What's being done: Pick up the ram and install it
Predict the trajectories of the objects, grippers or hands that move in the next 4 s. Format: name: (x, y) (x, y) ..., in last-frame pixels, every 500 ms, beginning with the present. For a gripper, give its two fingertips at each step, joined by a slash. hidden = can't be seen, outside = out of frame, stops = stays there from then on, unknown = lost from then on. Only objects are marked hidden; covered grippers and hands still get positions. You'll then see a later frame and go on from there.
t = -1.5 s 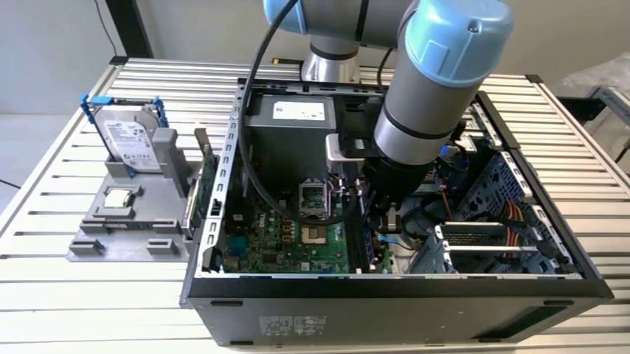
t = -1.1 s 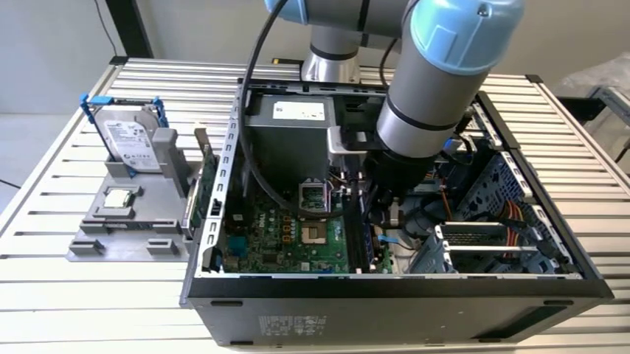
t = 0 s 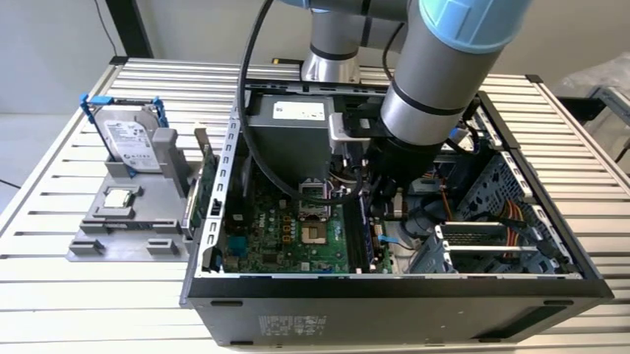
gripper: (371, 213)/(371, 213) (371, 212)/(371, 212) (371, 212)/(371, 212) (372, 208)/(372, 208) (374, 204)/(374, 204) (375, 200)/(375, 200) (377, 196)/(377, 196) (378, 191)/(378, 191) (380, 187)/(380, 187)

